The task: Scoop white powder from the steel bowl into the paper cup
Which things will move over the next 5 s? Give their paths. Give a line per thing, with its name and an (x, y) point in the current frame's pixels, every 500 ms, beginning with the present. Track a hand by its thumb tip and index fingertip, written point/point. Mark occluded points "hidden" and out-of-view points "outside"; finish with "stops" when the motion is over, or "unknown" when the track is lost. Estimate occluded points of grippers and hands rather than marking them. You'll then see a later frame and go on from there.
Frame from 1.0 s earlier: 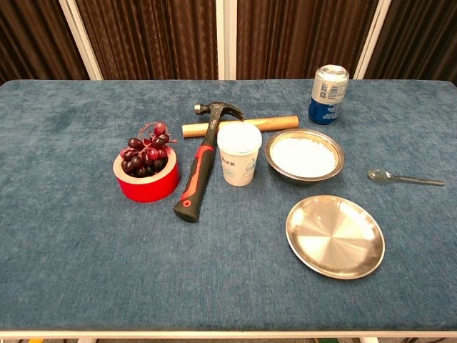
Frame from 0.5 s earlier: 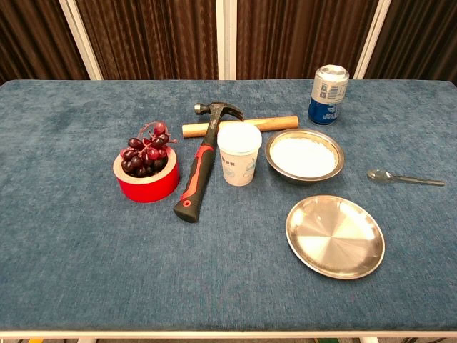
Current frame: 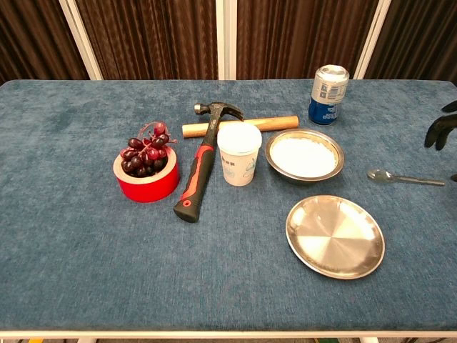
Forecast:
clear plastic spoon: (404, 179) (404, 179) (404, 179) (404, 179) (400, 156) (352, 135) (321, 148) (328, 140) (331, 143) (328, 126) (276, 114)
white and black robot hand: (451, 178)/(427, 145) (423, 185)/(410, 169) (413, 185)/(405, 174) (408, 185)/(402, 176) (406, 160)/(399, 152) (365, 134)/(356, 129) (327, 149)/(319, 145) (332, 143)/(324, 138) (339, 144)/(332, 139) (336, 126)/(328, 121) (287, 112)/(279, 108)

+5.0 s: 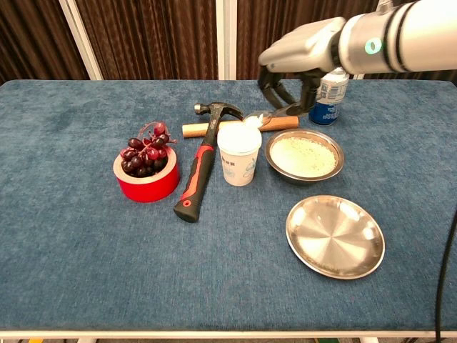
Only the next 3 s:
clear plastic spoon: (276, 114) (249, 111) (247, 106) (255, 106) (283, 122) (326, 173) (333, 212)
white and black robot hand: (287, 112)/(279, 108) (258, 108)/(250, 104) (251, 107)/(239, 113) (259, 106)/(247, 110) (290, 120)/(279, 117) (332, 176)/(322, 168) (338, 214)/(329, 207)

